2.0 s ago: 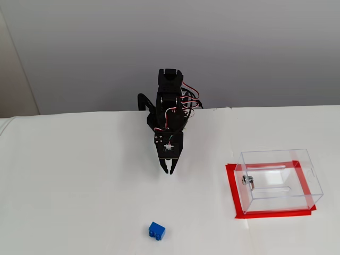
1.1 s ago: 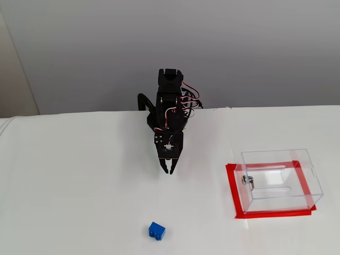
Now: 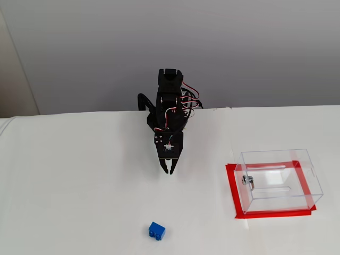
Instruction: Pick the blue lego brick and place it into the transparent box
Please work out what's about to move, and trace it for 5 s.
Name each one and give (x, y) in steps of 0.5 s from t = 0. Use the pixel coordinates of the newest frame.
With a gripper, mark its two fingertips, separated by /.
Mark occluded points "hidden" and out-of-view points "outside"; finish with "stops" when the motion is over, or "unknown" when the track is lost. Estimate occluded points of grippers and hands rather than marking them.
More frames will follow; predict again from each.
black robot gripper: (167, 173)/(171, 174) (167, 173)/(171, 174) (167, 173)/(171, 174) (167, 173)/(171, 174) (167, 173)/(171, 174) (169, 173)/(173, 174) (174, 173)/(177, 173) (167, 171)/(171, 172) (159, 173)/(163, 174) (152, 174)/(156, 175) (144, 178)/(149, 179)

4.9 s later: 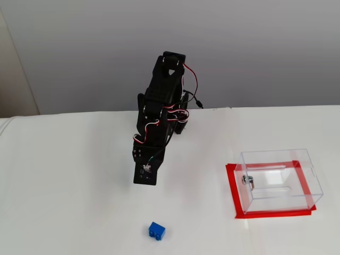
blue lego brick: (157, 231) (157, 231) (157, 231) (157, 231) (157, 231) (157, 231) (157, 231) (157, 231) (157, 232) (161, 228) (164, 225)
black robot gripper: (146, 176)/(150, 177) (140, 188)/(147, 188) (134, 201)/(146, 198) (137, 215)/(149, 208) (136, 226)/(155, 213) (138, 234)/(159, 217) (142, 239)/(161, 220) (146, 244)/(164, 224) (146, 242)/(164, 222) (153, 234)/(164, 222) (157, 231)/(165, 222)

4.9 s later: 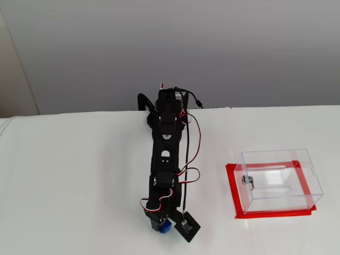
blue lego brick: (164, 225) (164, 225) (166, 220) (168, 209) (179, 191) (208, 176) (244, 167) (275, 159) (276, 160) (276, 163) (274, 178)
black robot gripper: (157, 231)/(165, 222) (157, 231)/(165, 222) (158, 226)/(167, 218) (159, 216)/(169, 209) (169, 198)/(181, 192) (199, 184)/(212, 178) (237, 176)/(247, 168) (269, 168)/(278, 159) (271, 169)/(279, 159) stops

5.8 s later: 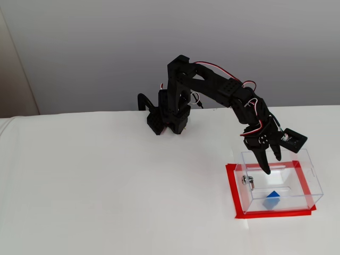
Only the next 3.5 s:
black robot gripper: (269, 174)/(279, 160) (258, 167)/(265, 160) (247, 161)/(251, 160) (198, 157)/(203, 157) (177, 158)/(182, 158) (174, 163)/(179, 164) (172, 168)/(176, 169) (169, 173)/(174, 174)

